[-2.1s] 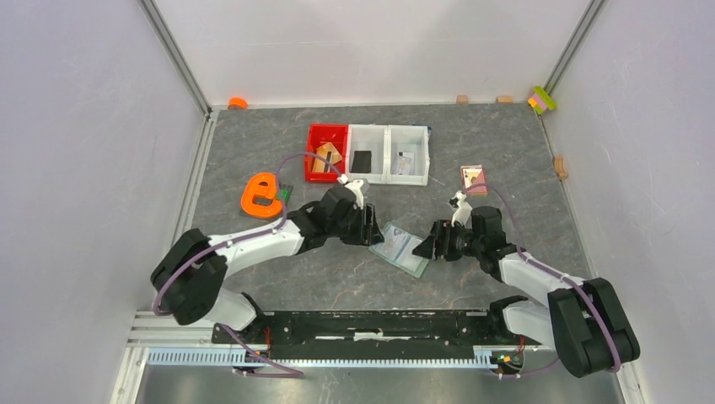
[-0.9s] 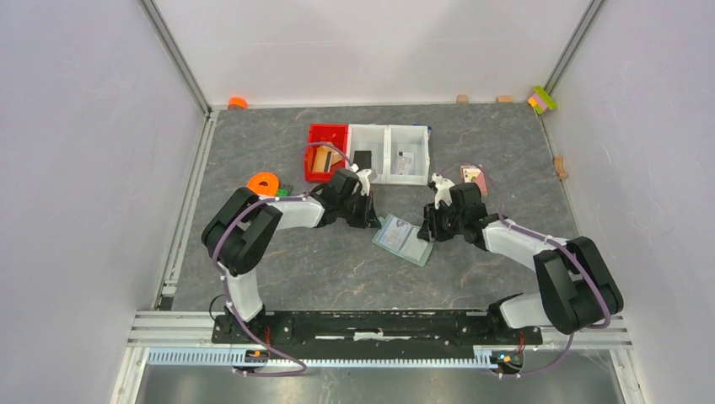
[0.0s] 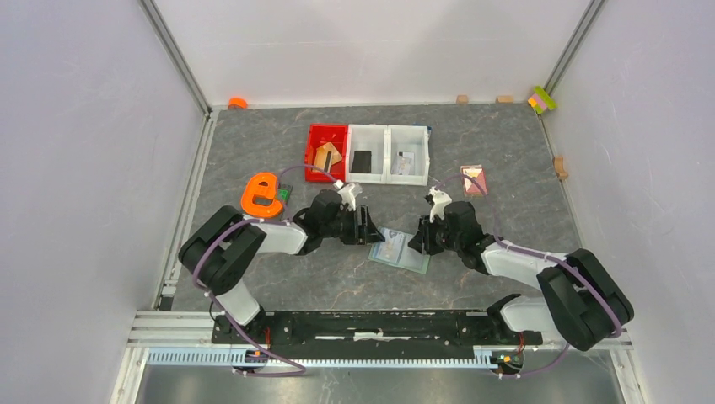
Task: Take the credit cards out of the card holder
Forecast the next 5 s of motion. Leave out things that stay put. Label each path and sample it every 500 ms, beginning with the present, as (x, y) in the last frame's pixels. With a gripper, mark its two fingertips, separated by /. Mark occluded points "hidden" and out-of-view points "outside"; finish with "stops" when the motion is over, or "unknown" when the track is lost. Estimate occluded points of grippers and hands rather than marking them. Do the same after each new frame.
light green card holder: (400, 251) (403, 248) (404, 238) (404, 228) (405, 220) (406, 214) (407, 208) stops
white credit card: (388, 247) (391, 242) (392, 233) (393, 224) (394, 216) (395, 210) (396, 205) (398, 202) stops
robot's left gripper: (370, 238)/(383, 238) (390, 235)/(391, 235) (390, 230)/(390, 230) (386, 229)/(386, 229) (392, 196)/(392, 196) (392, 207)/(392, 207) (392, 197)/(392, 197) (395, 193)/(395, 193) (397, 195)/(397, 195) (399, 193)/(399, 193) (401, 192)/(402, 192)
robot's right gripper: (409, 243)/(413, 242) (403, 240)/(406, 239) (405, 216)/(412, 212) (407, 200)/(417, 197) (408, 207)/(418, 204) (410, 206)/(421, 203) (407, 206)/(417, 204) (410, 201)/(415, 199) (412, 203)/(414, 203) stops

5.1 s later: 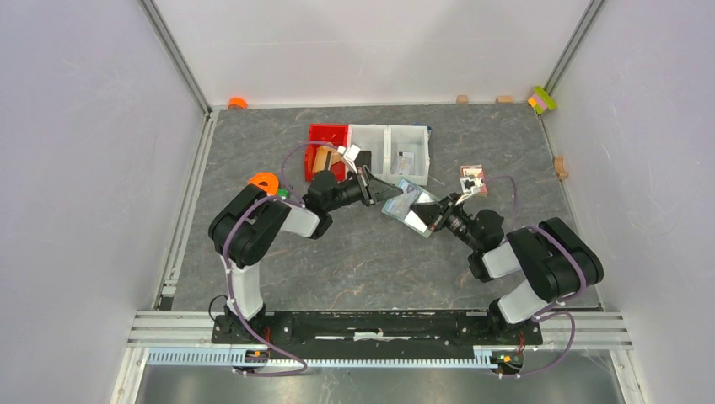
light green card holder: (412, 208) (414, 218) (408, 224) (399, 225) (400, 225) (401, 224) (395, 219) (390, 215) (394, 213) stops
white credit card: (402, 199) (404, 210) (397, 217) (387, 220) (387, 224) (388, 225) (382, 220) (379, 216) (383, 213) stops
robot's left gripper: (402, 191)/(403, 191) (405, 201)/(405, 201) (397, 207)/(397, 207) (382, 213)/(388, 211) (378, 223)/(392, 221) (380, 229)/(384, 229) (377, 227)/(378, 227) (375, 217)/(376, 217) (379, 216)/(380, 216) stops
robot's right gripper: (410, 204)/(410, 204) (410, 203)/(410, 203) (409, 204)/(414, 203) (401, 213)/(406, 213) (398, 214)/(401, 214) (398, 213)/(400, 213) (400, 214)/(405, 214) (394, 214)/(399, 213) (390, 211)/(395, 210) stops

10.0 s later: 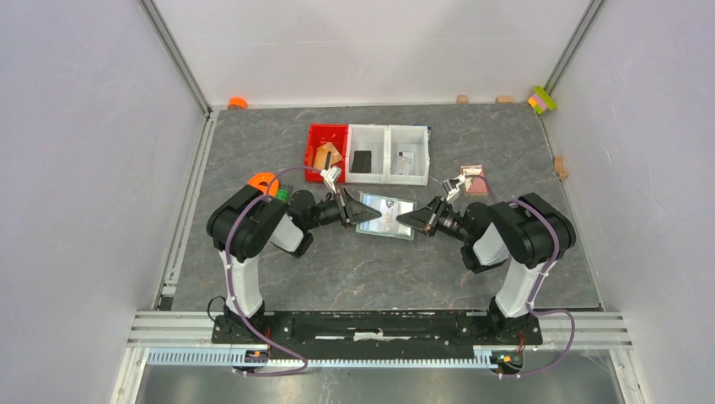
light green card holder: (387, 215) (380, 220) (373, 224) (372, 224) (373, 224) (377, 231) (384, 243) (388, 252) (389, 256) (390, 261) (392, 264)
white credit card: (389, 215) (397, 204) (405, 193) (403, 155) (407, 154) stops
robot's left gripper: (381, 214)/(381, 213) (372, 213)/(373, 212) (364, 222)/(366, 222) (363, 223)/(364, 223) (363, 223)/(365, 222) (365, 223)/(367, 223) (378, 239)/(380, 238) (379, 251)/(381, 251) (379, 258)/(383, 258) stops
robot's right gripper: (398, 216)/(398, 216) (413, 213)/(413, 213) (414, 198)/(414, 198) (412, 148)/(412, 148) (413, 146)/(413, 146) (408, 142)/(416, 143) (413, 206)/(426, 202) (408, 255)/(416, 253) (401, 262)/(401, 262) stops

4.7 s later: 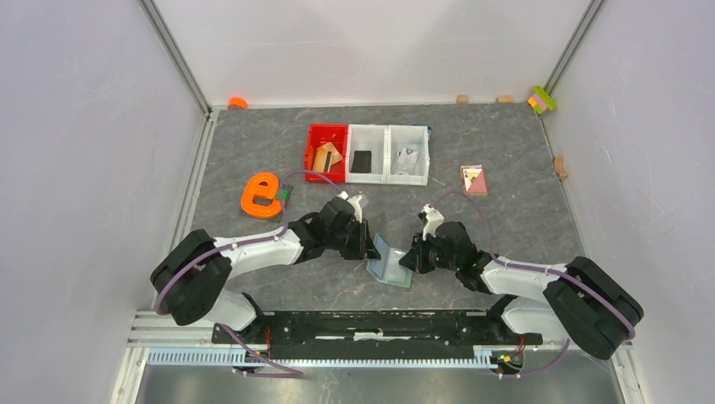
robot's left gripper: (377, 257)/(379, 257) (382, 260)/(383, 260) (390, 261)/(392, 261) (386, 265)/(388, 265) (375, 264)/(377, 264) (372, 264)/(374, 264) (371, 264)/(373, 264) (367, 265)/(369, 265) (365, 265)/(367, 266) (380, 267)/(382, 267) (382, 269)/(383, 269)
robot's right gripper: (401, 260)/(401, 260) (400, 260)/(400, 260) (398, 261)/(398, 261) (403, 258)/(406, 257) (403, 261)/(425, 256) (407, 265)/(424, 265) (401, 269)/(415, 270) (398, 268)/(405, 269) (397, 271)/(409, 273) (393, 266)/(401, 268) (403, 272)/(409, 272)

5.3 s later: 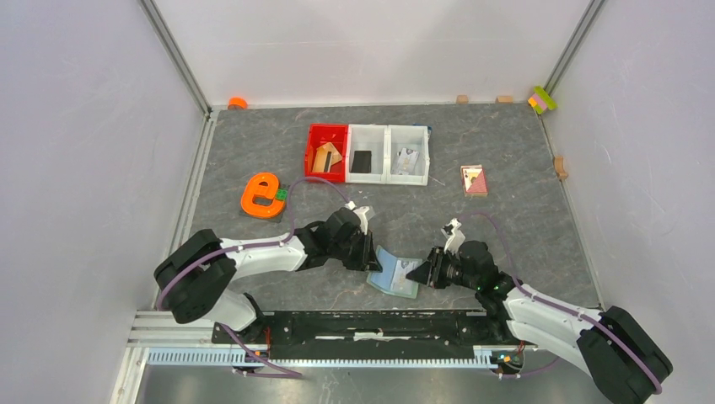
light green card holder: (394, 273) (389, 273) (386, 277) (378, 270) (376, 267) (374, 263) (375, 262) (375, 264) (374, 267) (376, 270) (380, 269)
white credit card: (406, 277) (402, 276) (399, 279) (391, 272) (389, 268) (388, 264) (382, 261) (383, 264) (384, 267) (387, 269) (390, 268)
robot's left gripper: (379, 269)/(380, 269) (363, 265)/(369, 267) (363, 252)/(367, 253) (378, 262)/(382, 263) (381, 261)/(385, 261) (383, 255)/(383, 255) (375, 254)/(375, 254) (369, 252)/(369, 252) (369, 258)/(369, 258) (381, 263)/(381, 263) (383, 263)/(383, 263)
robot's right gripper: (407, 275)/(410, 276) (408, 274)/(408, 274) (404, 276)/(404, 276) (397, 270)/(397, 270) (395, 266)/(395, 266) (394, 262)/(394, 262) (394, 262)/(394, 262) (396, 261)/(396, 261) (395, 261)/(396, 261) stops

